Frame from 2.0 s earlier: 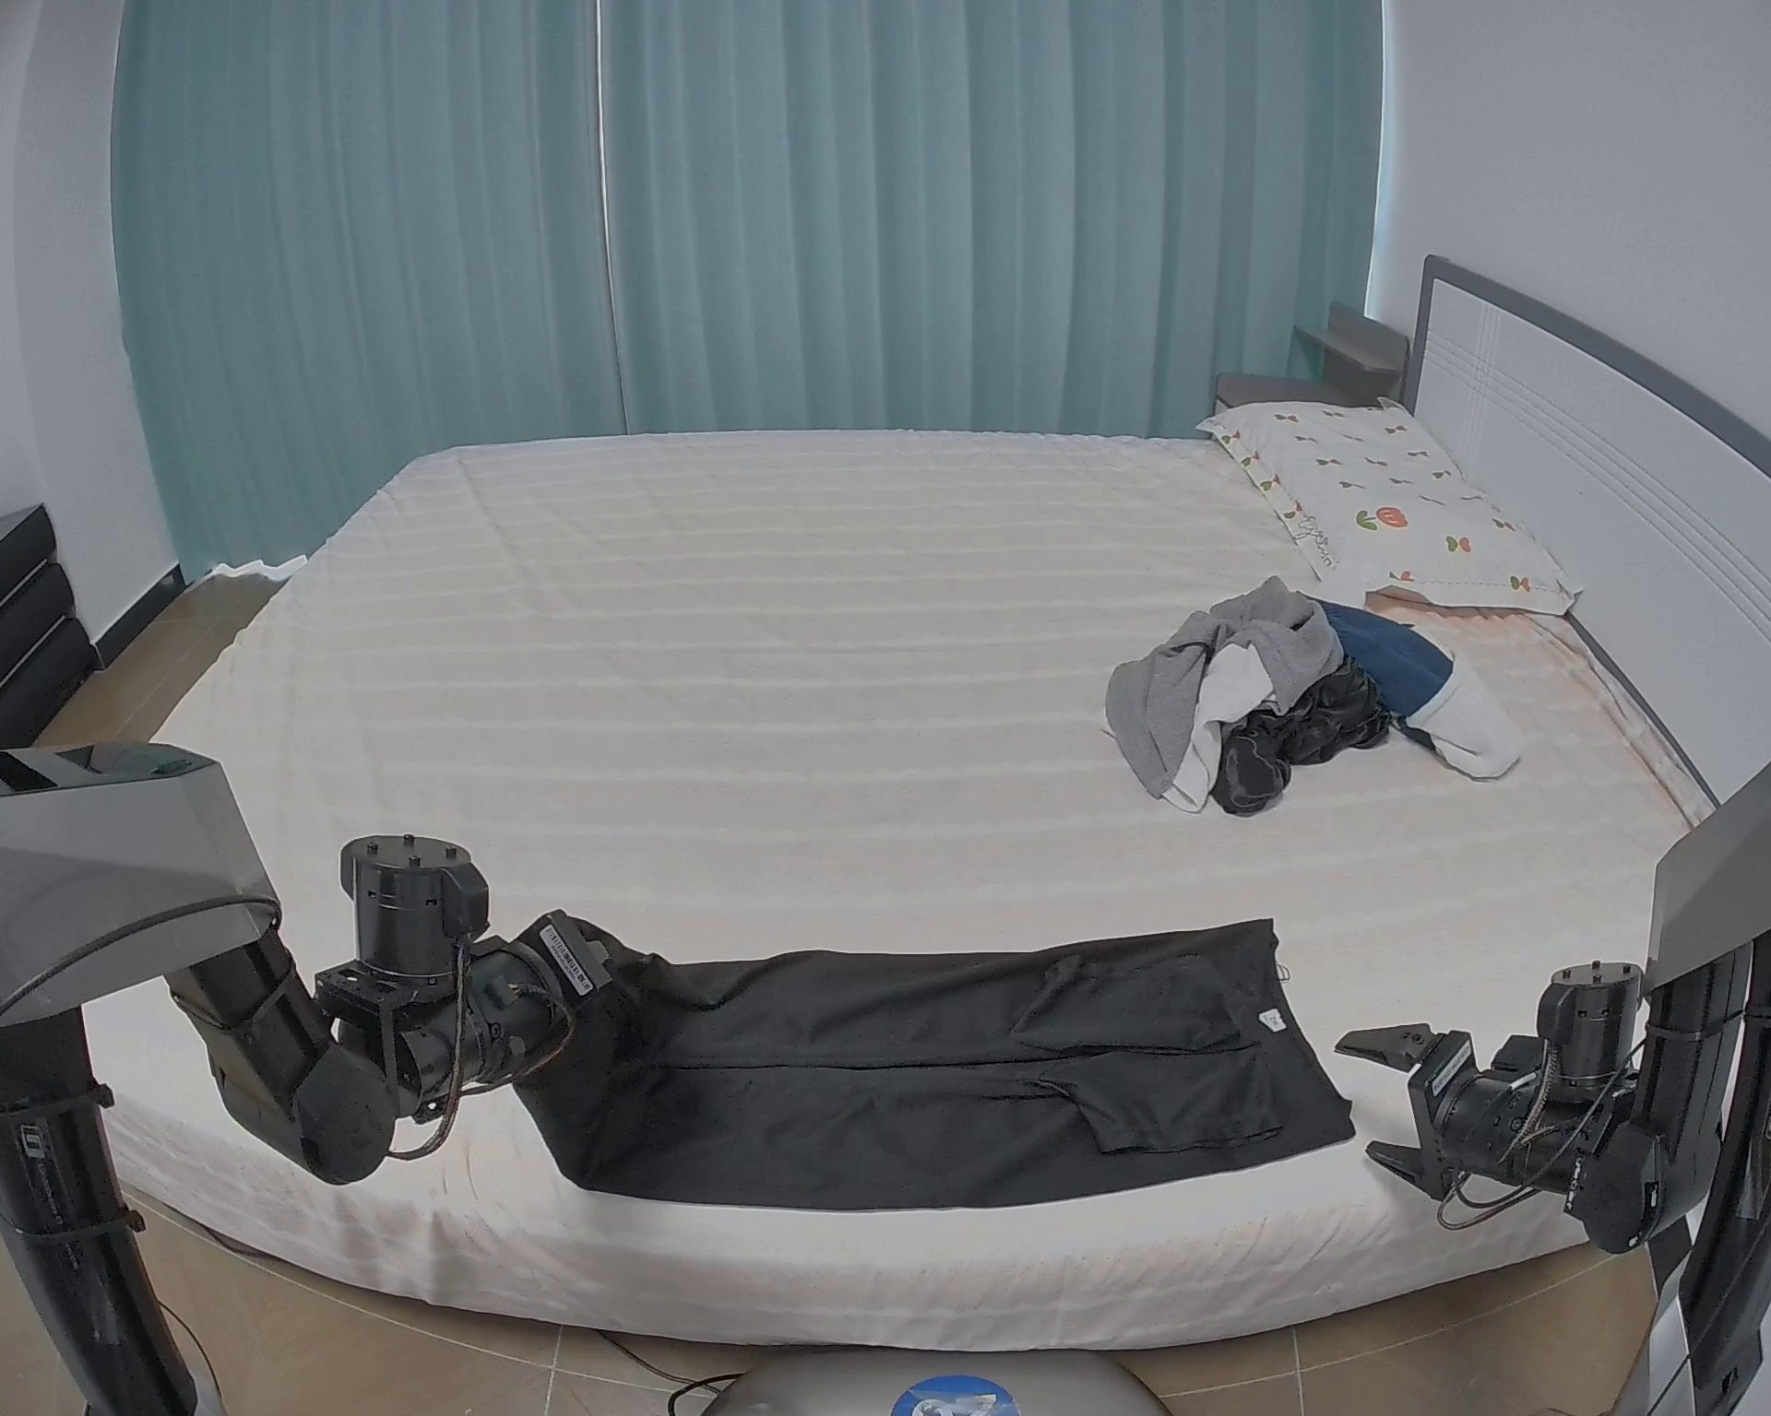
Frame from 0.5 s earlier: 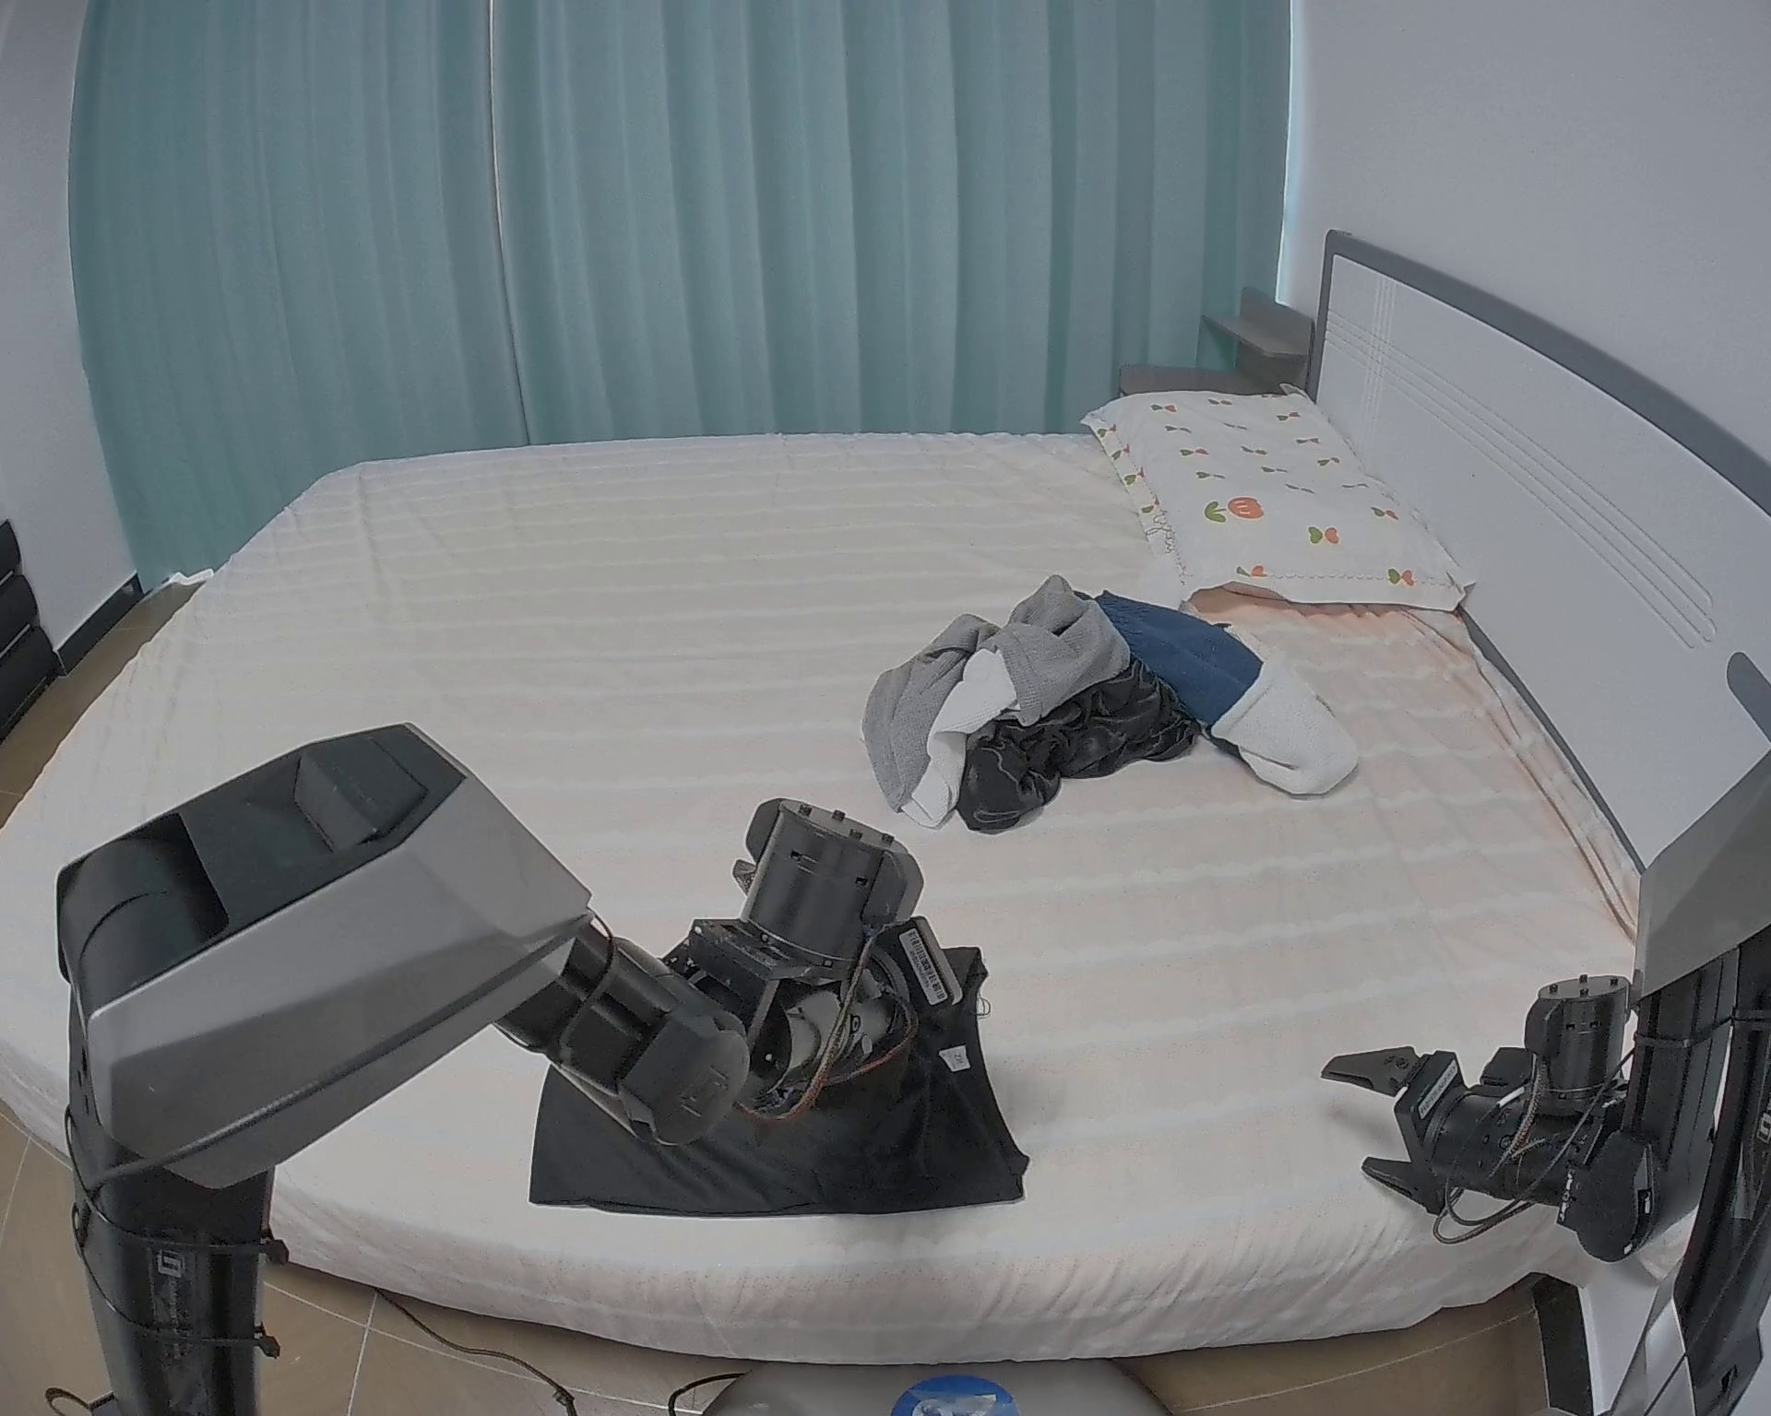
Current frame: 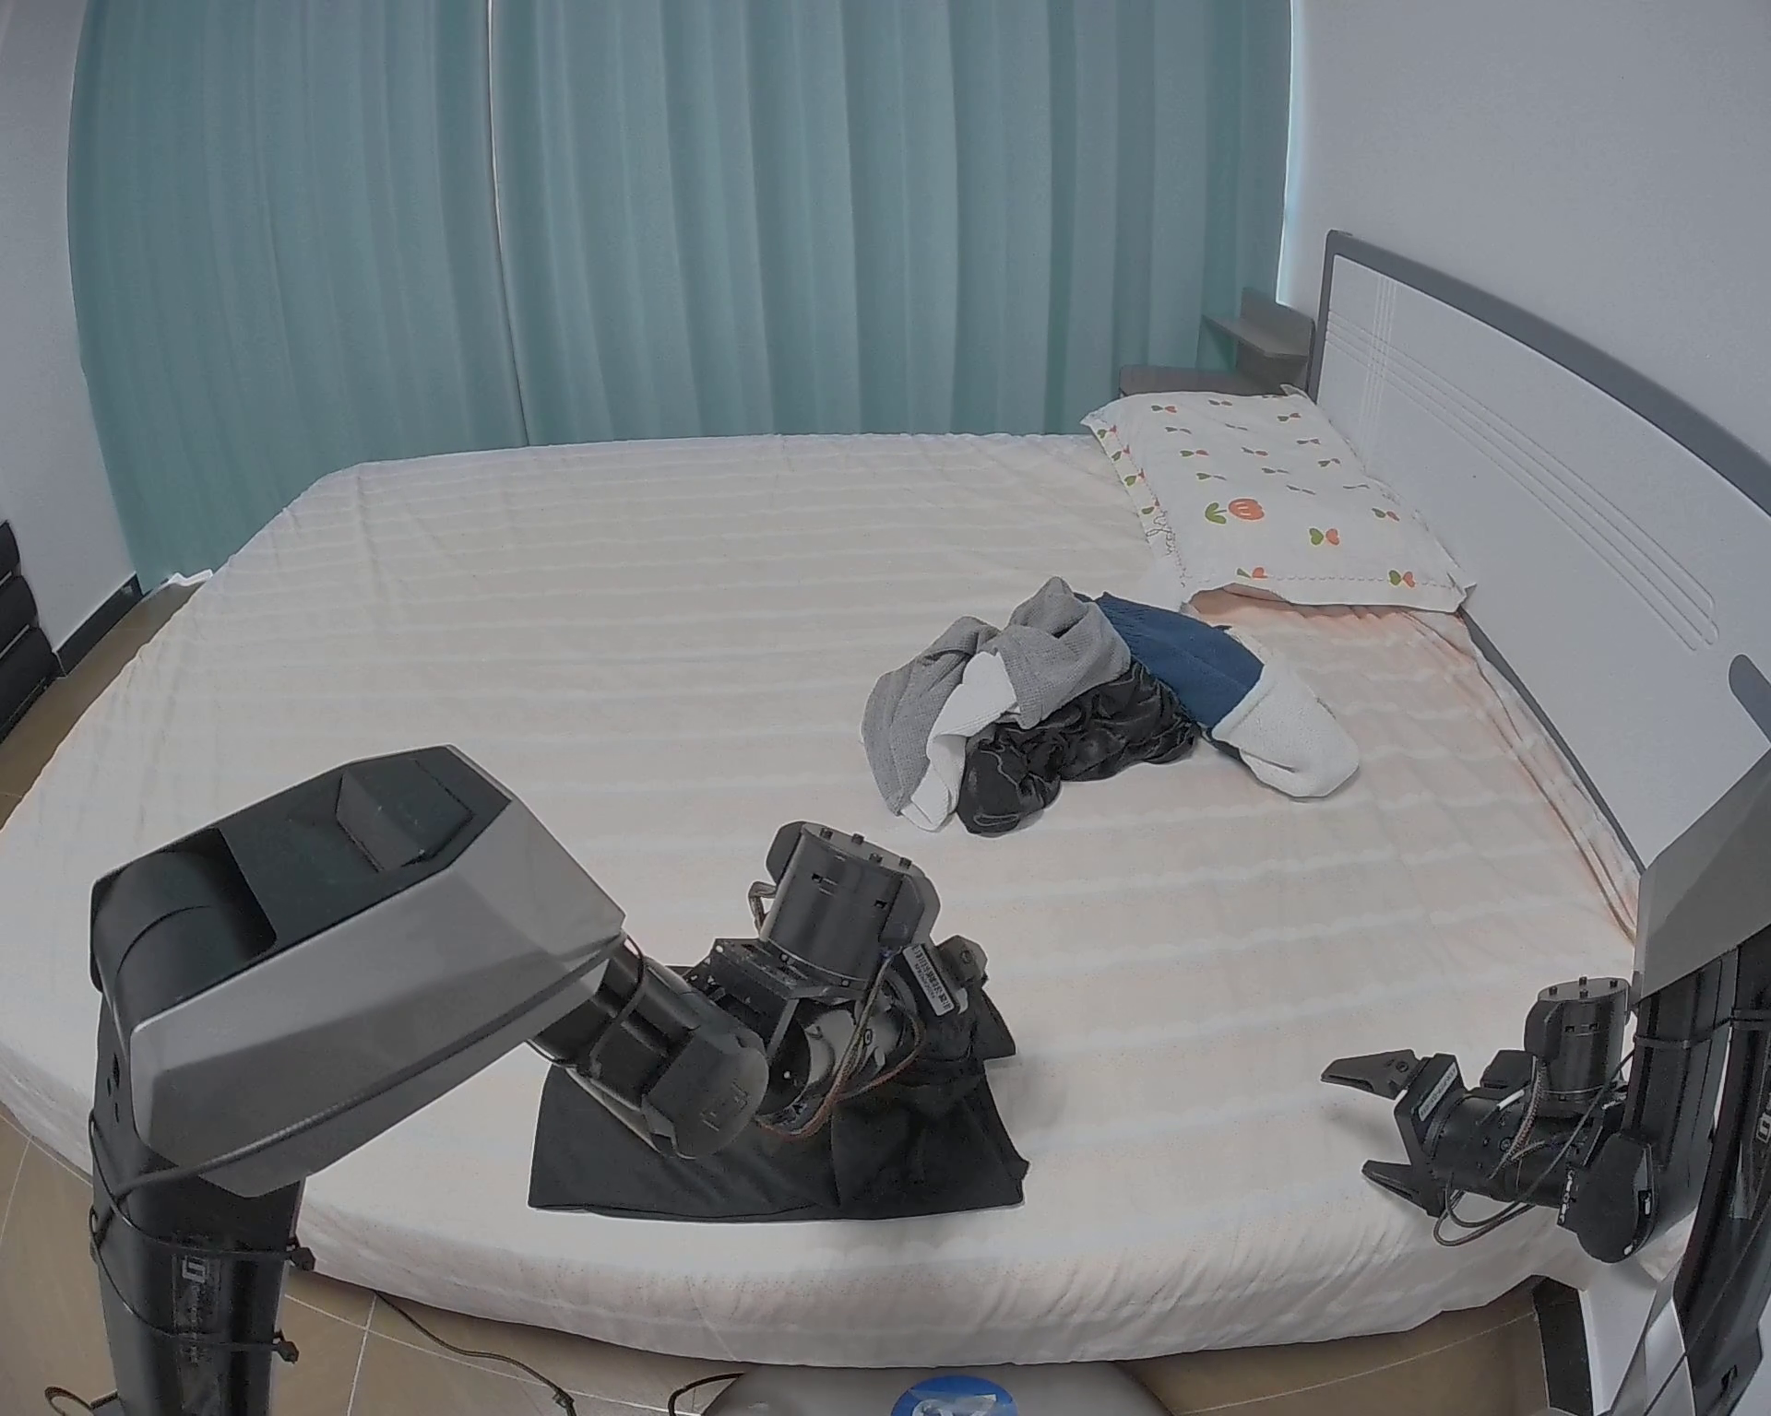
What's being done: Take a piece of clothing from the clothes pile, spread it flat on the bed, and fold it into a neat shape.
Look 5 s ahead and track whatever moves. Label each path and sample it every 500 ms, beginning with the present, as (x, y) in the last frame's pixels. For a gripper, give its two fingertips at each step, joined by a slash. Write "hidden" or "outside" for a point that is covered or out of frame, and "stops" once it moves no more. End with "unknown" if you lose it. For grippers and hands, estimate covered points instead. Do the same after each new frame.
black trousers: (783, 1084) (783, 1084) (789, 1087) (883, 1091) (978, 1095) (1035, 1100) (1037, 1105) (1039, 1109) (1049, 1109) stops
robot's left gripper: (849, 1024)/(970, 957) (698, 1059)/(801, 979) (582, 1061)/(632, 950) (557, 1065)/(600, 952) stops
robot's right gripper: (1333, 1062)/(1370, 1155) (1333, 1064)/(1370, 1157) (1331, 1063)/(1368, 1156) (1331, 1065)/(1369, 1156) (1299, 1046)/(1351, 1131) (1205, 1054)/(1303, 1102) (1123, 1016)/(1246, 1039) (1200, 1063)/(1221, 1065) (1287, 1105)/(1294, 1106) (1258, 1038)/(1359, 1069) (1216, 939)/(1286, 1005)

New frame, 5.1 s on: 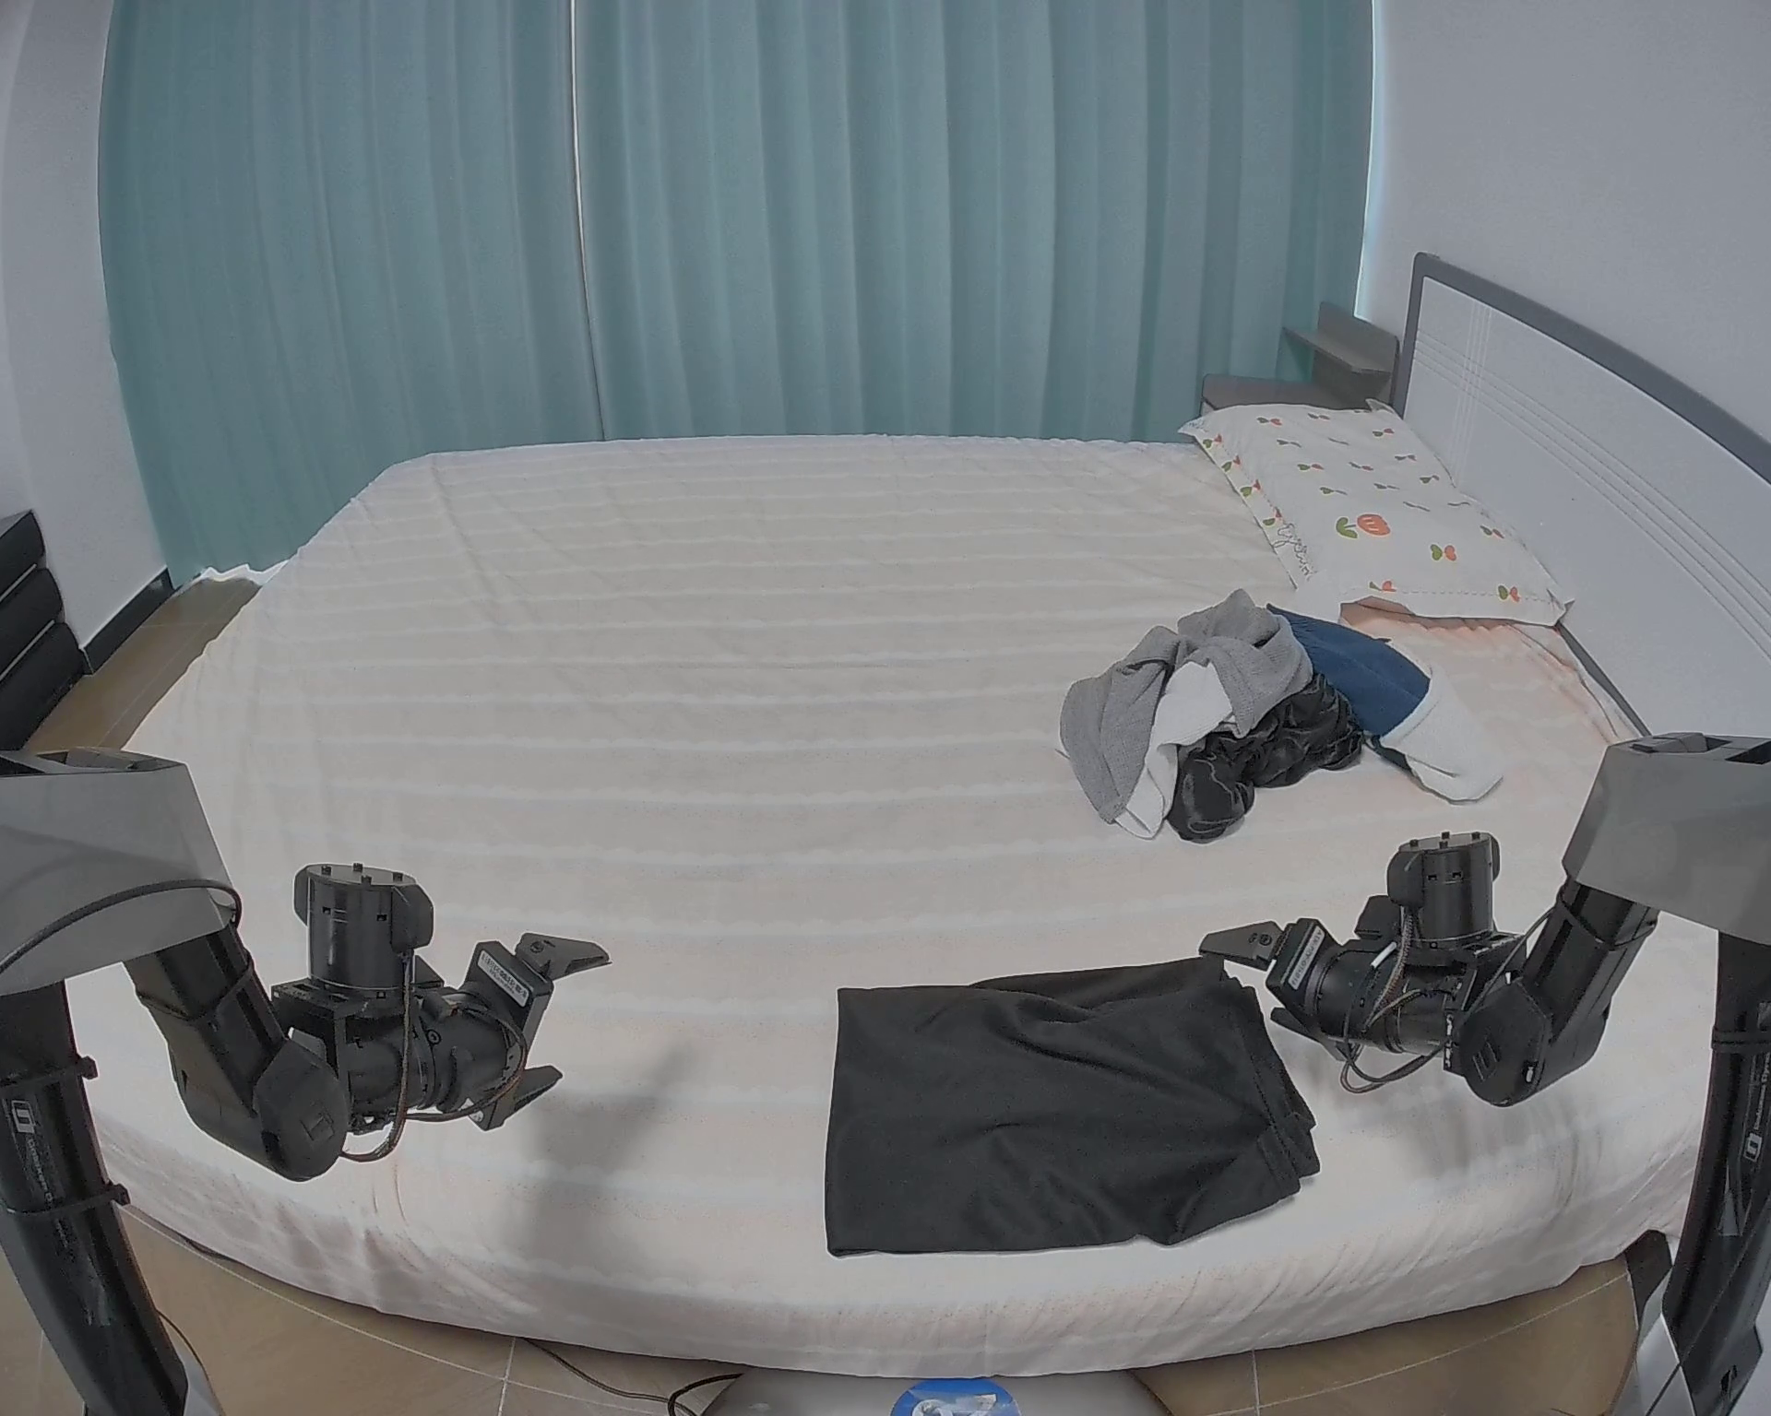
robot's right gripper: (1210, 931)/(1277, 1000) (1208, 940)/(1265, 996) (1239, 962)/(1242, 966) (1269, 920)/(1272, 924) (1278, 918)/(1281, 923) (1260, 943)/(1315, 1015) (1252, 1086)/(1323, 1119) (1308, 1136)/(1312, 1136) (1290, 1155)/(1357, 1152) (1292, 1024)/(1354, 1067) (1241, 935)/(1296, 993)

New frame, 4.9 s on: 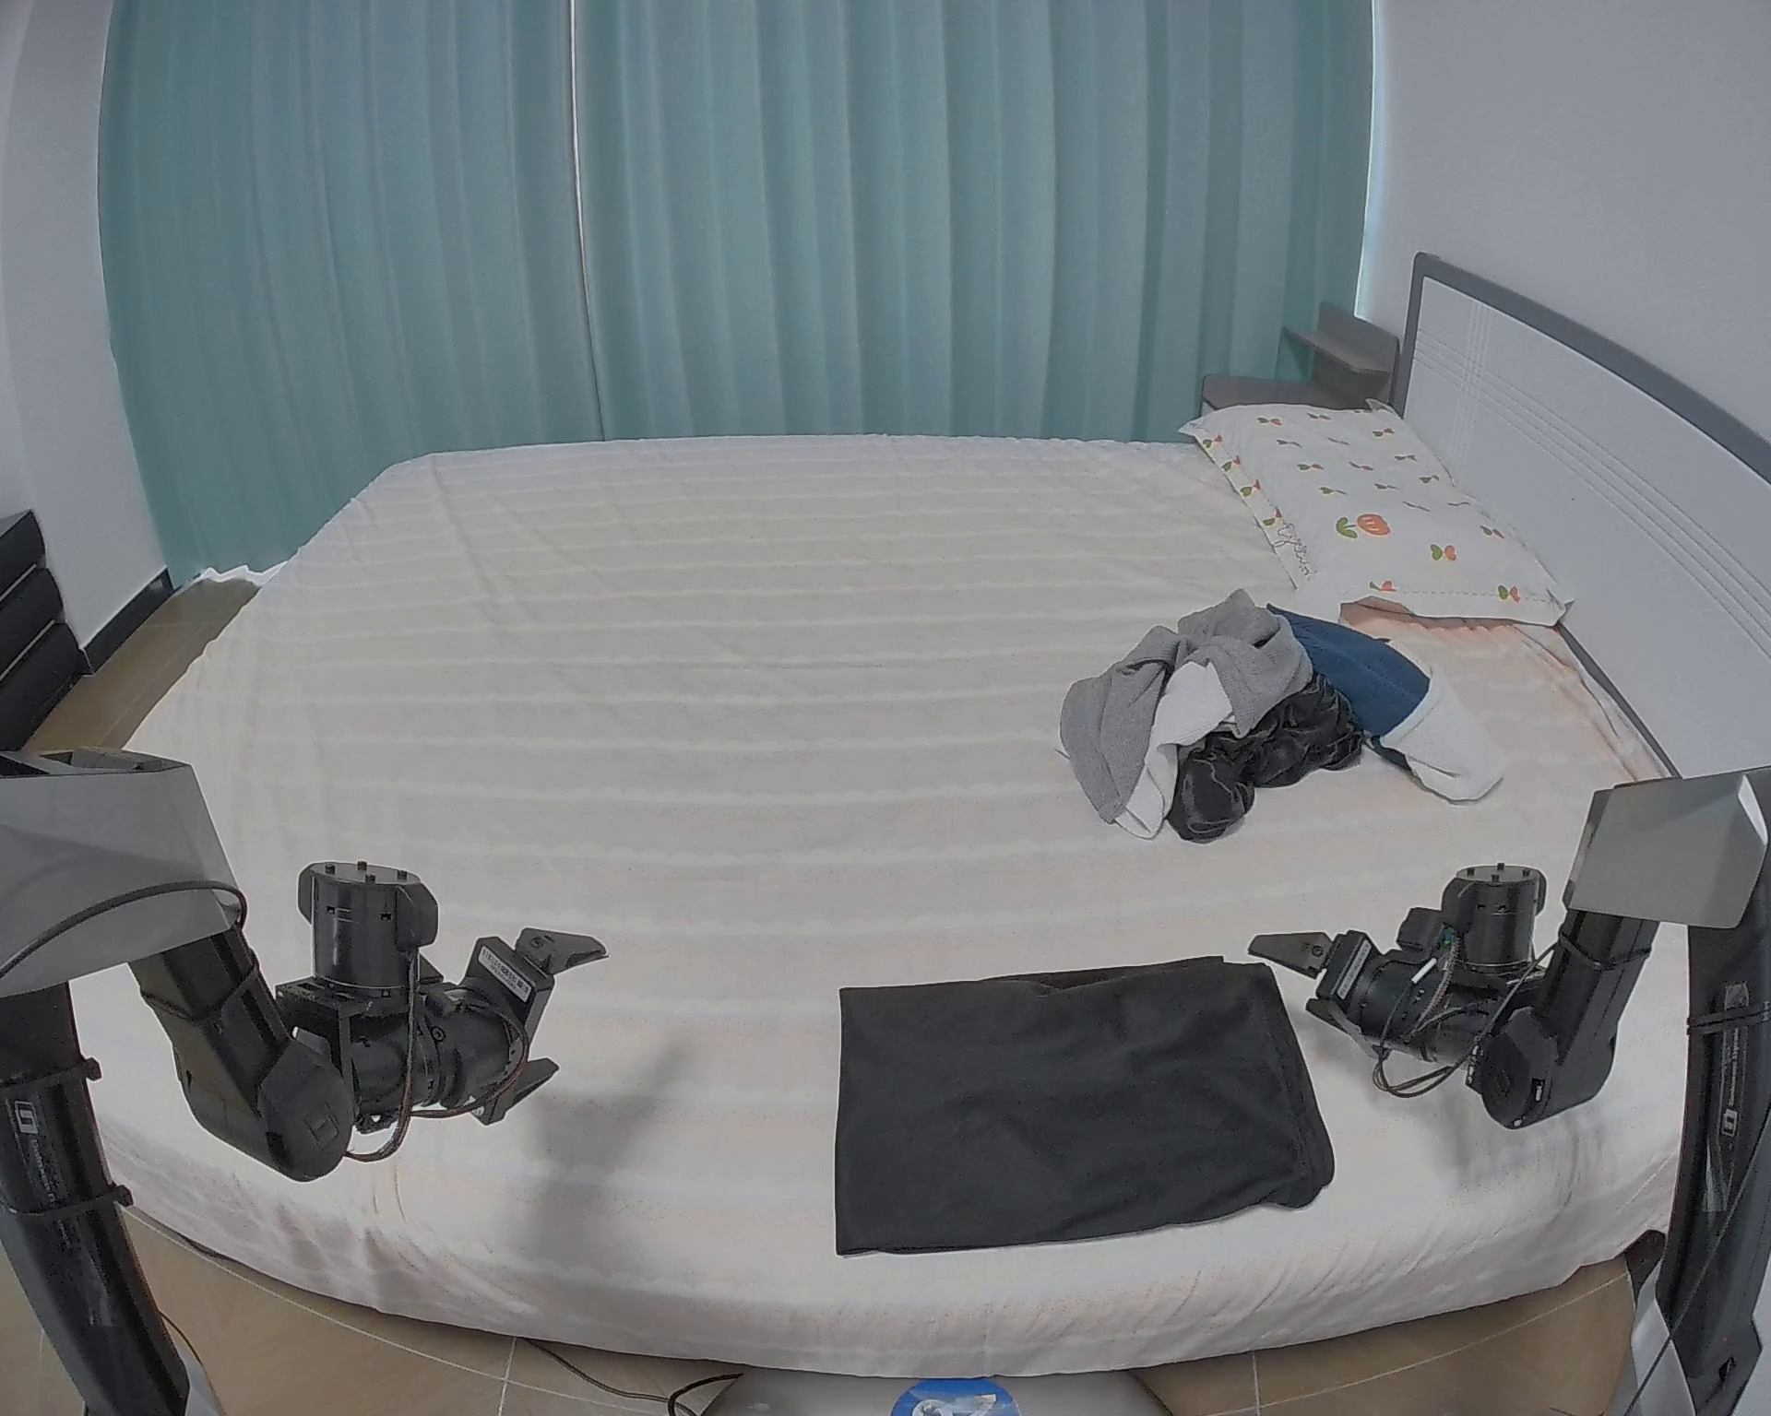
black trousers: (1074, 1106) (1074, 1106) (1074, 1106) (1074, 1106) (1074, 1104) (1070, 1081) (1050, 1068) (967, 1070) (884, 1084) (869, 1091) (869, 1092)
robot's left gripper: (555, 1057)/(600, 945) (558, 1055)/(602, 945) (558, 1056)/(602, 946) (558, 1056)/(602, 946) (559, 1055)/(602, 944) (574, 1055)/(618, 944) (591, 1022)/(625, 905) (609, 1009)/(645, 892) (592, 1033)/(658, 942) (624, 1054)/(722, 1002) (624, 1069)/(723, 1019)
robot's right gripper: (1252, 935)/(1307, 994) (1253, 955)/(1263, 966) (1270, 956)/(1273, 959) (1267, 941)/(1291, 971) (1318, 887)/(1349, 968) stops

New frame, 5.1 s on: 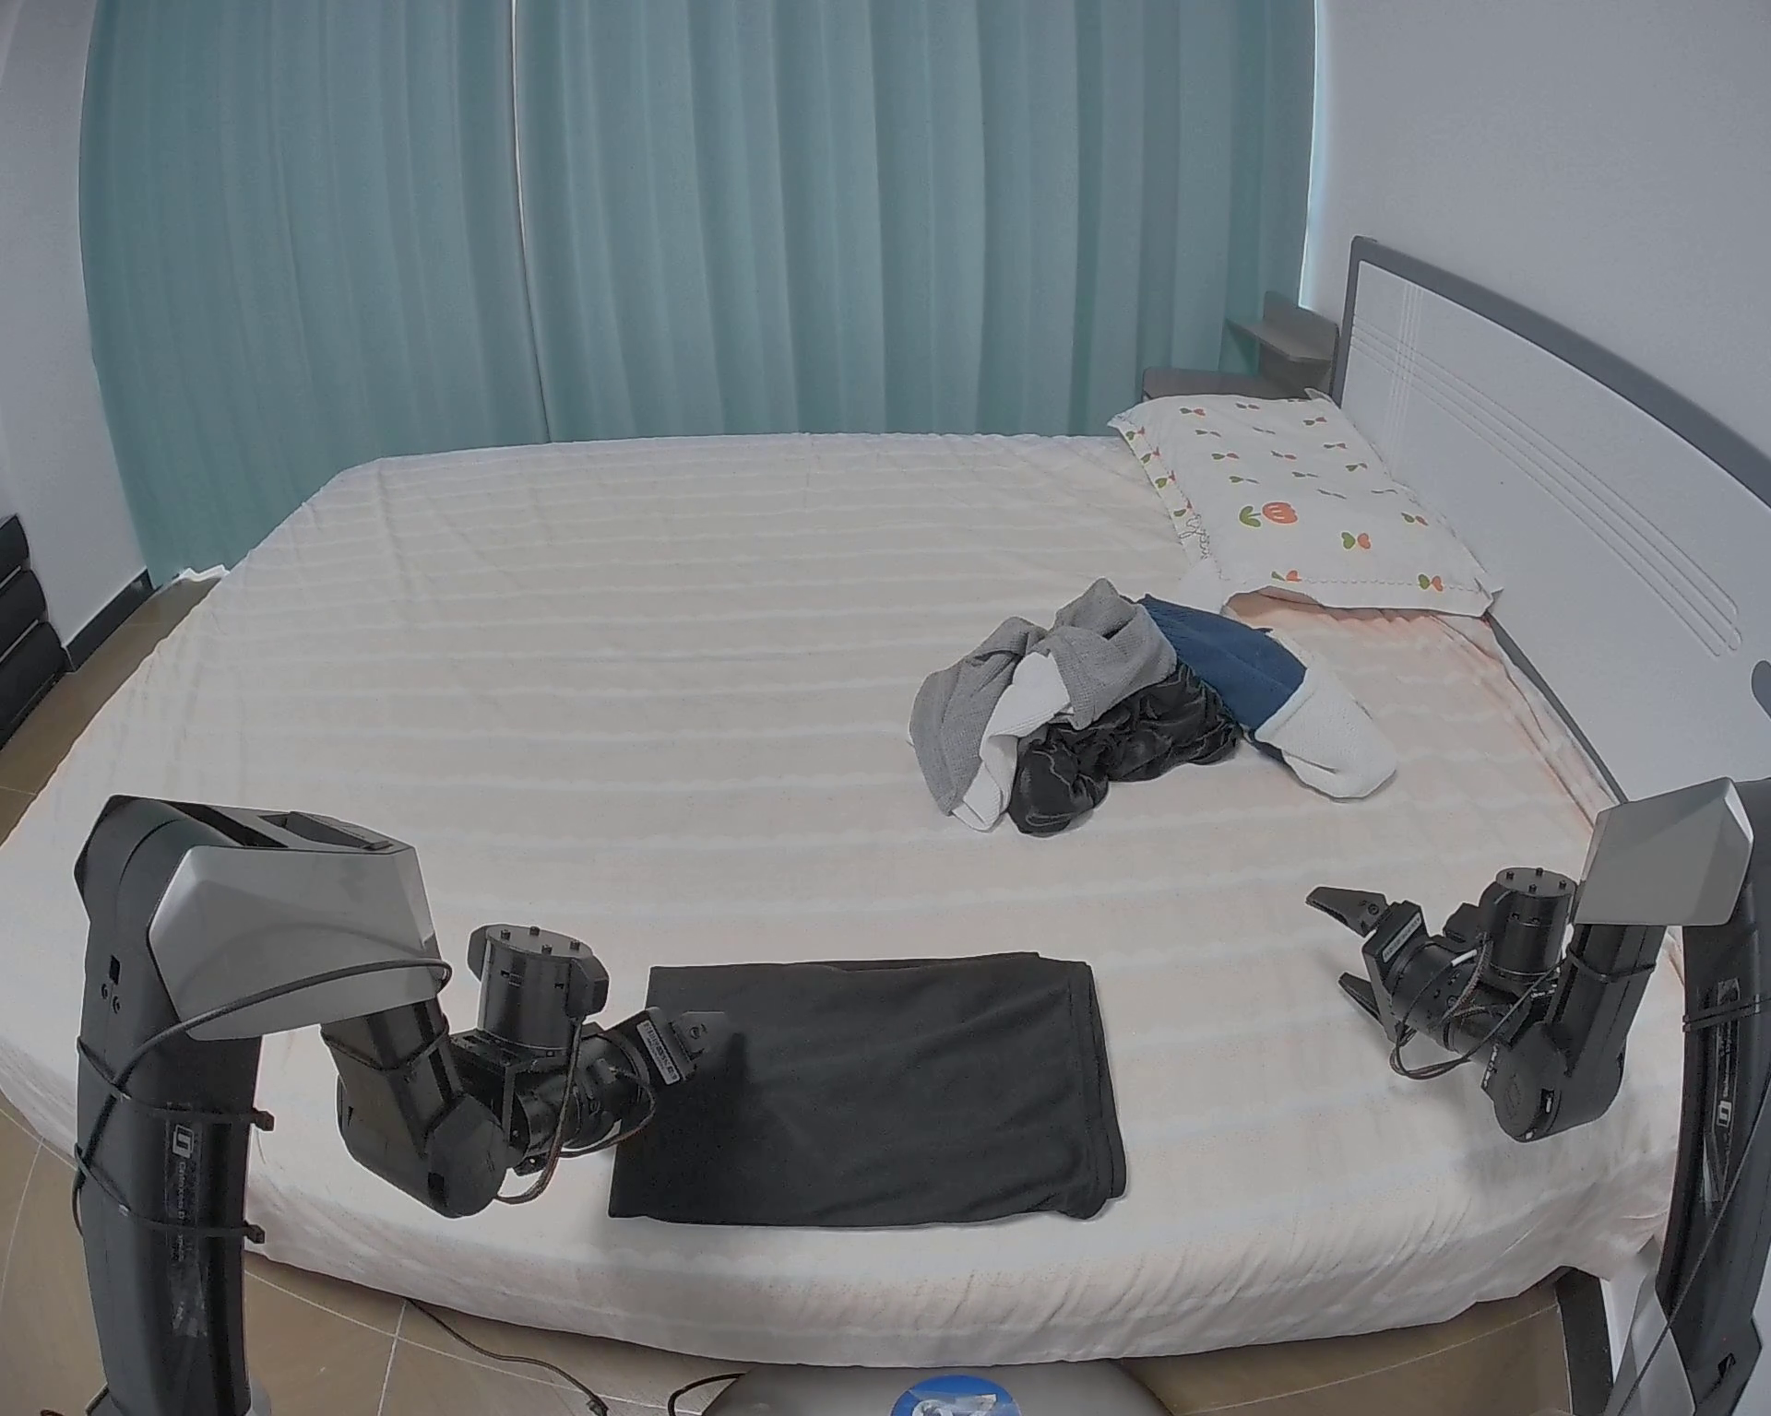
robot's left gripper: (625, 1070)/(723, 1020) (639, 1069)/(724, 1027) (666, 1042)/(674, 1038) (660, 1040)/(667, 1036) (650, 1042)/(657, 1037) (643, 1045)/(650, 1040) (640, 1050)/(647, 1045) (634, 1051)/(641, 1046) (631, 1058)/(638, 1053) (595, 1084)/(672, 1030) (537, 1023)/(619, 950)

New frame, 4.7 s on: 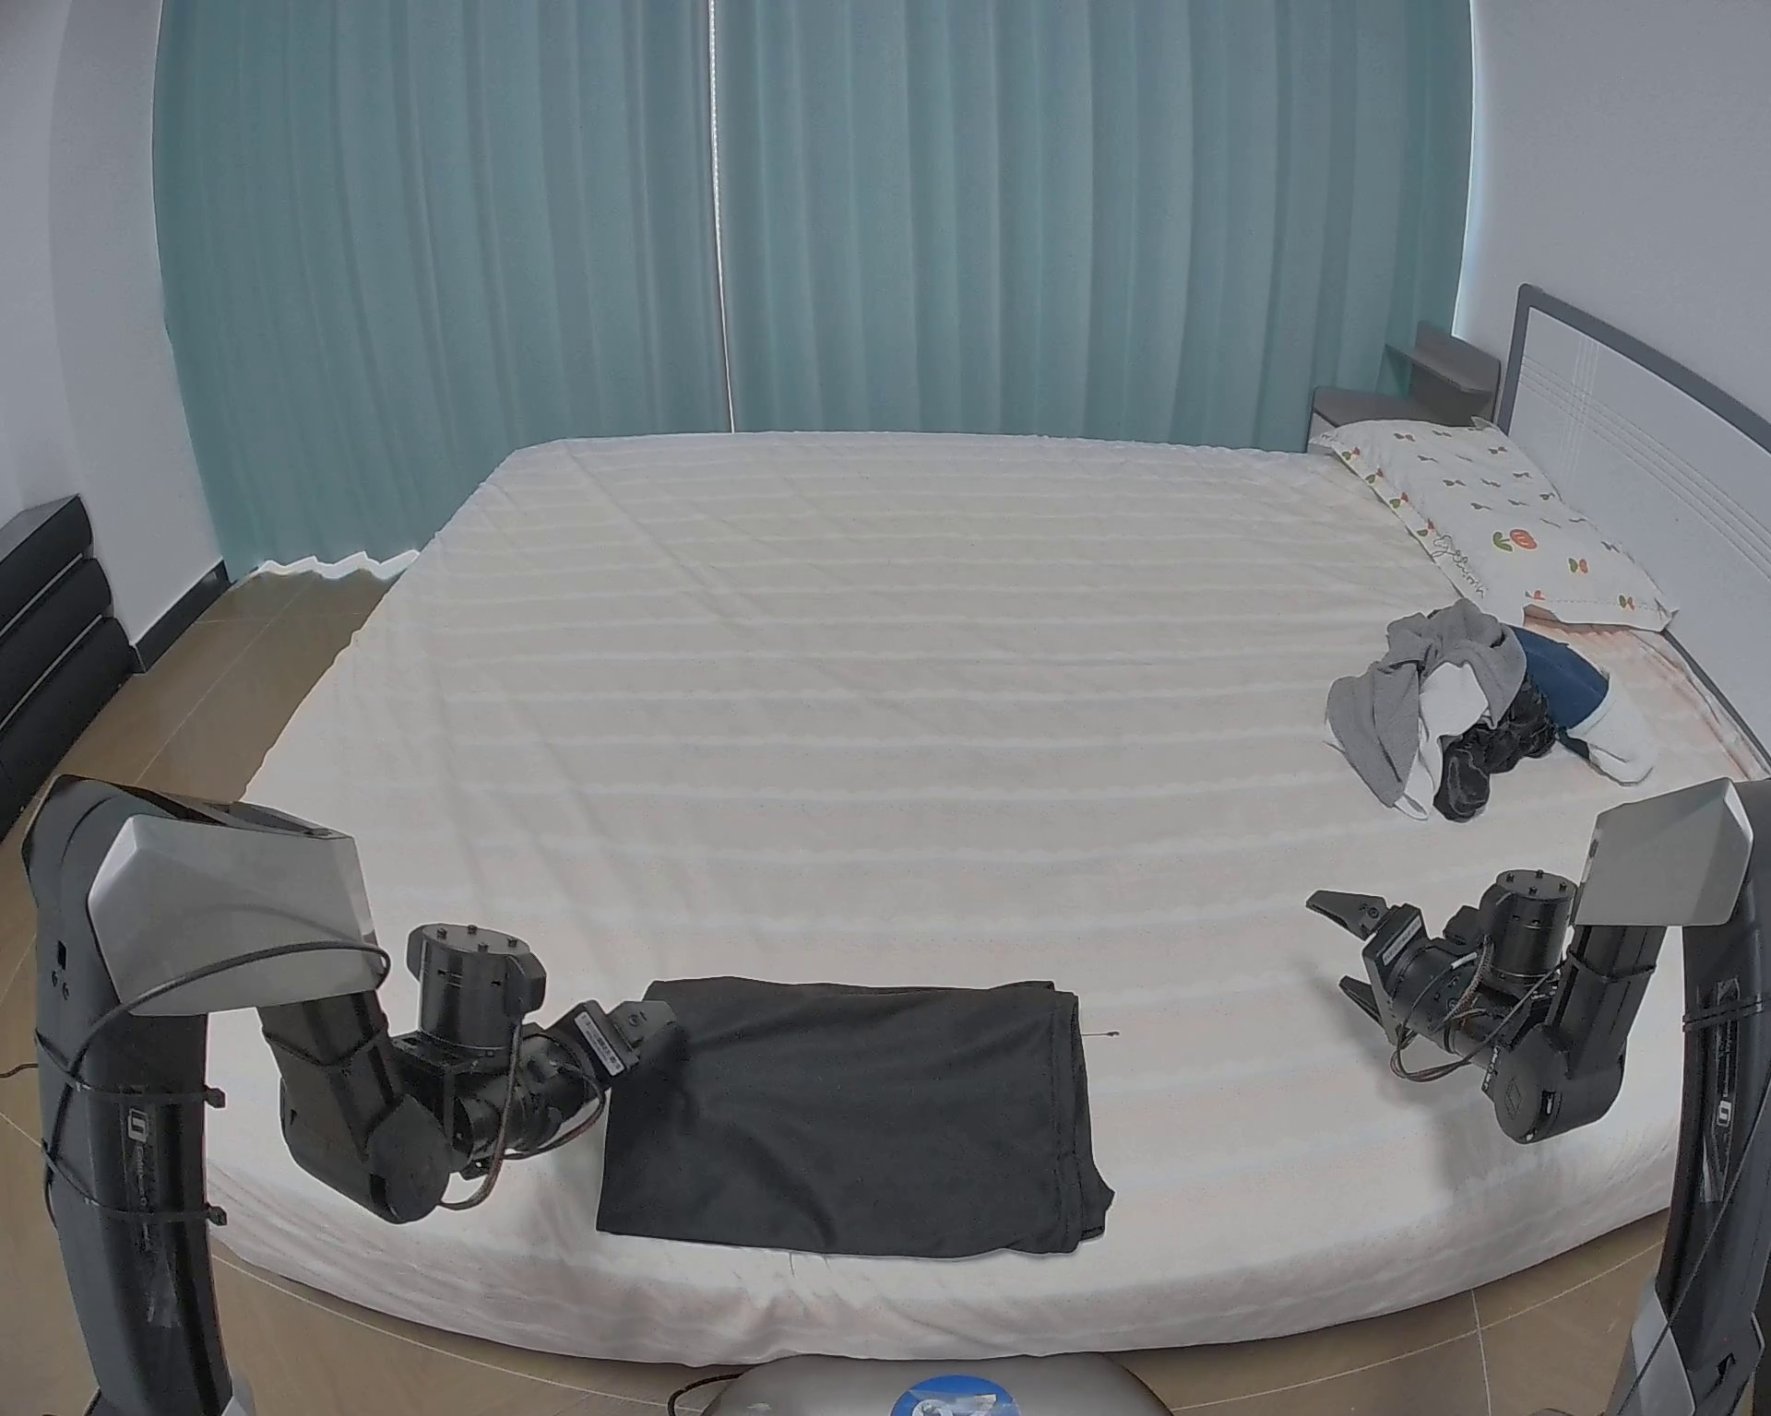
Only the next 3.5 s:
robot's left gripper: (570, 1073)/(657, 1006) (501, 967)/(578, 888) (341, 842)/(424, 761) (175, 830)/(260, 772) (93, 998)/(184, 1012) (82, 1162)/(210, 1238) (80, 1169)/(205, 1243) (92, 1181)/(216, 1253)
robot's right gripper: (1320, 890)/(1350, 970) (1352, 889)/(1394, 962) (1472, 855)/(1530, 899) (1596, 892)/(1652, 906) (1660, 1084)/(1723, 1034) (1682, 1163)/outside (1693, 1159)/outside (1671, 1182)/(1762, 1127)

